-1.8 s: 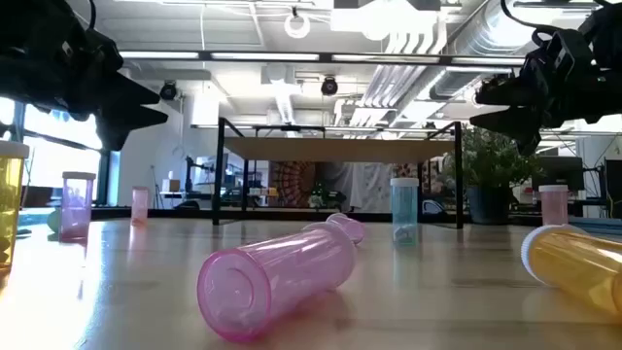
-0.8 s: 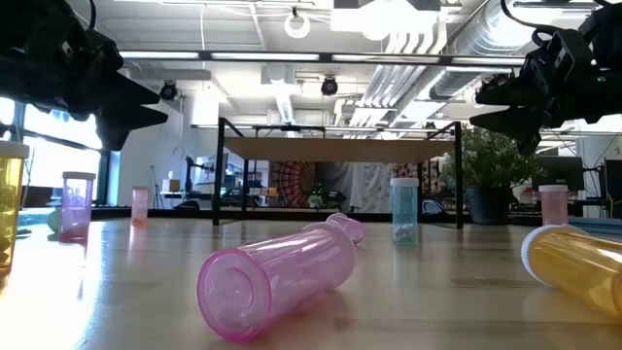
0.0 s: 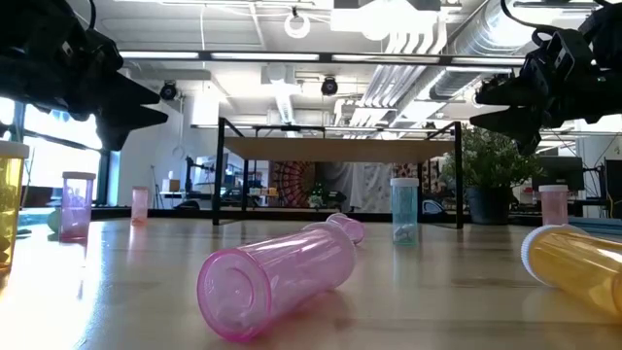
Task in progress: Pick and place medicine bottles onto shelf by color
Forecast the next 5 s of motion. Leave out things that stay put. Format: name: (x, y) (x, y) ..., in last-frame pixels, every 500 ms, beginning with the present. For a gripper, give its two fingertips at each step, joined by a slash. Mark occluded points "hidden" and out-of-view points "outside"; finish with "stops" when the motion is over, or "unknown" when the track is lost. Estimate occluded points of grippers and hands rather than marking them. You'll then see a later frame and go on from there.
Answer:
purple medicine bottle: (77, 205) (77, 205) (77, 205) (77, 205) (77, 205) (77, 205) (77, 205) (78, 205) (81, 203) (141, 157) (237, 98)
robot's left gripper: (166, 119)/(159, 103) (169, 114)/(163, 98) (172, 48)/(164, 20) (140, 42)/(136, 17) (103, 92)/(90, 71) (94, 137)/(77, 128) (82, 175)/(61, 171) (82, 192)/(61, 191) (83, 191)/(71, 190) (122, 157)/(114, 150) (248, 87)/(249, 80)
robot's right gripper: (475, 102)/(470, 122) (475, 102)/(470, 122) (475, 102)/(470, 122) (474, 101)/(470, 123) (473, 99)/(471, 124) (473, 99)/(470, 124) (473, 100)/(471, 125) (473, 103)/(471, 127) (473, 103)/(471, 128) (472, 102)/(471, 127) (470, 80)/(467, 106)

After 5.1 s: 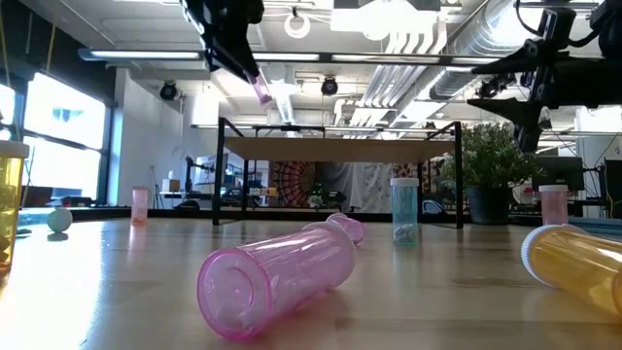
purple medicine bottle: (258, 86) (253, 89) (256, 99) (263, 116) (260, 125) (257, 126) (258, 128) (261, 134) stops
robot's left gripper: (254, 82)/(255, 77) (249, 79)/(252, 77) (255, 98)/(260, 95) (259, 117)/(265, 114) (256, 124)/(262, 123) (253, 126)/(259, 125) (253, 127)/(259, 125) (254, 136)/(261, 135) (255, 136)/(262, 134) (253, 136)/(265, 134) (264, 109)/(275, 105)
robot's right gripper: (470, 73)/(466, 100) (469, 52)/(466, 78) (458, 77)/(460, 101) (458, 77)/(460, 102) (459, 82)/(461, 106) stops

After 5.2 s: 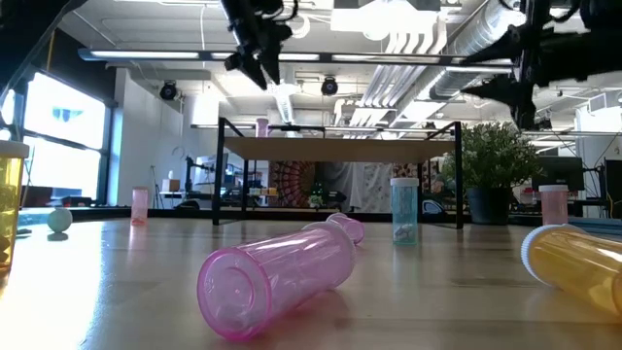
light red medicine bottle: (554, 211) (554, 211) (554, 211) (554, 211) (554, 211) (554, 211) (552, 209) (536, 194) (436, 111) (404, 78) (405, 105)
robot's left gripper: (266, 89)/(277, 83) (288, 27)/(292, 12) (286, 11)/outside outside outside outside outside outside outside (279, 6)/outside (276, 13)/outside
robot's right gripper: (459, 62)/(459, 87) (466, 19)/(468, 44) (507, 72)/(520, 93) (529, 119)/(554, 135) (542, 161)/(573, 169) (533, 191)/(568, 195) (541, 207)/(565, 209) (531, 195)/(547, 196) (422, 101)/(434, 106) (394, 69)/(402, 72) (398, 106)/(404, 108)

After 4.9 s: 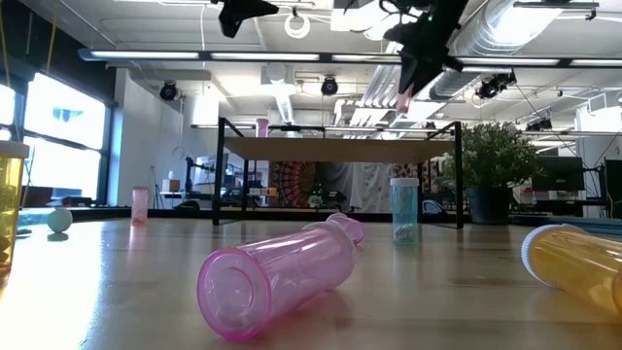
light red medicine bottle: (405, 99) (404, 129) (406, 133) stops
robot's left gripper: (278, 10)/outside (275, 16)/outside (275, 16)/outside (275, 16)/outside (275, 16)/outside (275, 16)/outside (265, 22)/outside (193, 74)/(199, 51) (90, 117)/(107, 106) (42, 181)/(67, 178) (23, 216)/(50, 214)
robot's right gripper: (399, 96)/(406, 98) (398, 130)/(404, 131) (402, 133)/(408, 133) (402, 133)/(408, 134) (400, 133)/(409, 135) (394, 120)/(406, 124) (395, 59)/(407, 68) (402, 27)/(415, 40) stops

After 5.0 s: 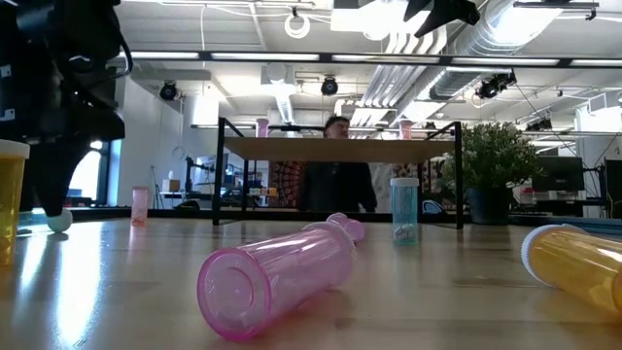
green medicine bottle: (47, 220) (98, 185) (148, 150) (199, 115) (259, 69) (280, 76) (298, 102) (300, 119) (299, 124) stops
robot's left gripper: (23, 216)/(50, 214) (19, 233)/(45, 231) (34, 228)/(47, 227) (213, 124)/(221, 113) (276, 63)/(280, 53) (287, 69)/(291, 64) (306, 97)/(313, 95) (301, 117)/(308, 115) (300, 124)/(307, 122) (299, 125)/(311, 122) (295, 113)/(312, 106)

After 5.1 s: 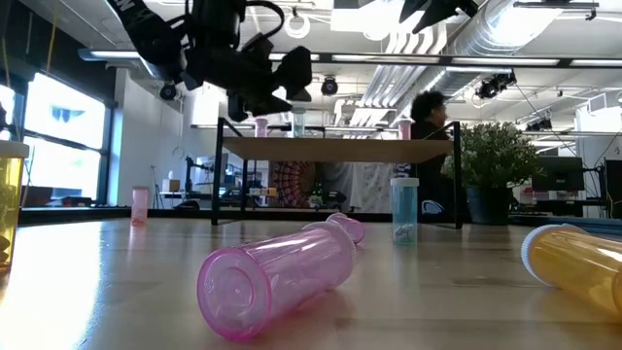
robot's left gripper: (294, 107)/(310, 99) (280, 33)/(291, 16) (242, 32)/(247, 11) (233, 38)/(238, 19) (230, 46)/(236, 27) (226, 52)/(234, 35) stops
robot's right gripper: (398, 25)/(411, 34) outside/(380, 2) outside (312, 20)/(318, 32) (301, 77)/(303, 86) (293, 105)/(295, 113) (294, 114)/(296, 119) (298, 118)/(300, 121) (300, 119)/(302, 123) (301, 124)/(303, 126) (301, 124)/(304, 127)

